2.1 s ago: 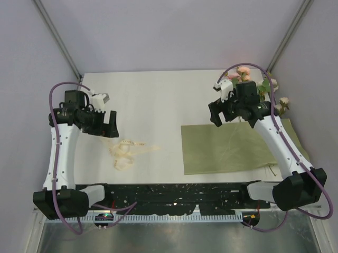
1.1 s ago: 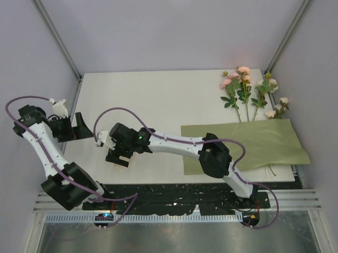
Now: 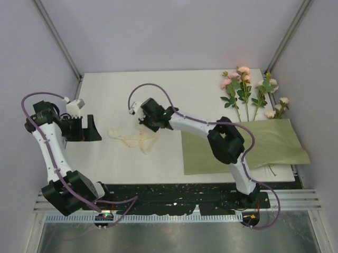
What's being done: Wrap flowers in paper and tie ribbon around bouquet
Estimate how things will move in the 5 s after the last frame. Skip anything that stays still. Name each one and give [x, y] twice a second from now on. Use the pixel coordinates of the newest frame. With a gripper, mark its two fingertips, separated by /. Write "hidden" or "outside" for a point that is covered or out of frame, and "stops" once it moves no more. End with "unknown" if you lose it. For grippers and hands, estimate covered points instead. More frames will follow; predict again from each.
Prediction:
cream ribbon: [138, 140] [142, 135] [145, 132] [145, 131] [150, 126] [153, 120] [197, 78] [211, 112] [212, 114] [211, 114] [234, 106]
green wrapping paper: [241, 146] [241, 146] [241, 146] [241, 146] [241, 146] [241, 146] [241, 146] [241, 146] [232, 144] [223, 142] [206, 138]
robot's left gripper: [86, 139]/[101, 138] [95, 135]/[111, 136] [95, 133]/[111, 133] [94, 133]/[110, 131] [94, 131]/[109, 129] [96, 126]/[110, 124] [146, 138]/[154, 138] [170, 141]/[177, 137] [184, 135]/[191, 131] [197, 136]/[200, 135] [156, 124]/[156, 124]
robot's right gripper: [151, 126]/[151, 126] [187, 70]/[188, 70] [142, 124]/[143, 124] [128, 147]/[135, 133] [126, 146]/[131, 133] [151, 122]/[151, 121] [209, 54]/[210, 54] [218, 122]/[218, 122] [216, 134]/[216, 133] [216, 134]/[216, 134] [246, 90]/[246, 90]

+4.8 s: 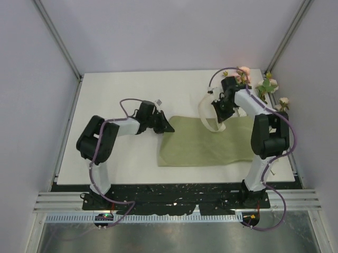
cream ribbon: [211, 113] [282, 90] [261, 119] [236, 134] [226, 141] stops
green wrapping paper: [217, 140] [183, 133] [169, 126] [158, 118] [149, 101] [144, 106] [149, 122] [164, 124] [175, 124] [180, 125] [178, 126]
robot's left gripper: [174, 130]/[174, 130] [141, 127]/[141, 127] [125, 123]/[125, 123] [119, 118]/[119, 118] [119, 111]/[119, 111] [152, 127]/[152, 127] [155, 154]/[155, 154] [155, 153]/[155, 153] [155, 153]/[155, 153] [155, 152]/[155, 152] [132, 133]/[139, 150]
robot's right gripper: [220, 122]/[220, 122] [288, 59]/[289, 59] [261, 81]/[261, 80] [233, 126]/[233, 126] [219, 135]/[232, 128] [203, 105]/[214, 104] [178, 129]/[185, 133] [180, 139]/[185, 129] [174, 151]/[173, 143] [172, 149]/[172, 149] [175, 145]/[175, 145]

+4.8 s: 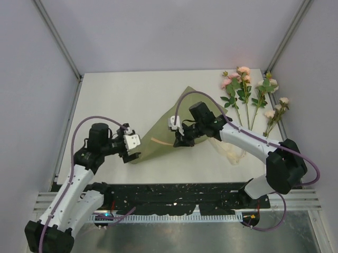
green wrapping paper: [178, 126] [178, 126] [178, 126] [178, 126] [176, 133] [175, 135] [174, 136] [174, 135] [175, 131] [178, 130] [187, 126]
robot's left gripper: [136, 134]/[141, 153] [145, 130]/[148, 139] [156, 134]/[157, 136] [159, 138]/[159, 138] [159, 138]/[159, 138] [144, 134]/[148, 138] [124, 119]/[130, 120] [117, 113]/[124, 114] [117, 113]/[124, 115] [111, 110]/[118, 111] [112, 112]/[119, 115]
robot's right gripper: [174, 146]/[174, 146] [175, 144]/[175, 144] [174, 144]/[174, 144] [175, 144]/[174, 143] [177, 151]/[176, 138] [178, 168]/[176, 151] [171, 168]/[167, 155] [166, 160]/[166, 159] [171, 178]/[167, 162] [163, 164]/[163, 163] [168, 162]/[168, 161]

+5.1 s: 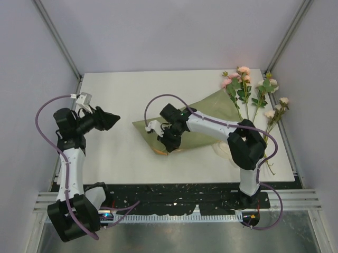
green wrapping paper: [191, 124] [189, 117] [186, 119] [186, 120] [186, 120] [185, 121] [186, 122] [186, 122] [186, 123] [186, 124] [185, 128]
robot's left gripper: [113, 115]/[119, 116] [131, 132]/[139, 129] [136, 136]/[143, 132] [136, 135]/[143, 131] [138, 138]/[143, 135] [137, 141]/[143, 136] [132, 136]/[137, 132] [132, 135]/[137, 130] [133, 134]/[137, 129] [135, 135]/[138, 131] [135, 137]/[137, 134]
robot's right gripper: [169, 152]/[169, 151] [157, 131]/[157, 131] [155, 134]/[155, 134] [155, 136]/[155, 136] [155, 138]/[155, 138] [156, 139]/[156, 139] [158, 141]/[158, 141] [158, 142]/[158, 142] stops

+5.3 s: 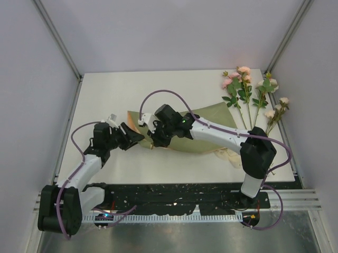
robot's left gripper: [139, 141]/[143, 136] [142, 134]/[142, 134] [141, 134]/[141, 134] [142, 135]/[142, 135] [142, 135]/[142, 135] [142, 135]/[142, 135] [142, 135]/[142, 135] [143, 136]/[143, 136] [142, 136]/[142, 136] stops
robot's right gripper: [155, 145]/[155, 145] [154, 143]/[154, 143] [153, 127]/[157, 121] [131, 132]/[135, 126] [133, 133]/[138, 128] [134, 123]/[138, 119] [131, 128]/[135, 124] [134, 129]/[134, 129] [140, 123]/[140, 123] [162, 139]/[166, 133] [193, 157]/[193, 148]

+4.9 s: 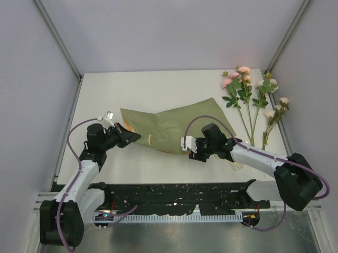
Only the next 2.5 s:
robot's left gripper: [140, 135]/[140, 135] [140, 135]/[140, 135] [140, 135]/[140, 135] [135, 137]/[140, 131] [96, 127]/[112, 122] [86, 140]/[104, 140]
robot's right gripper: [193, 157]/[193, 148] [186, 147]/[186, 139] [186, 155]/[184, 147] [185, 149]/[184, 143] [191, 145]/[194, 125] [210, 128]/[226, 120]

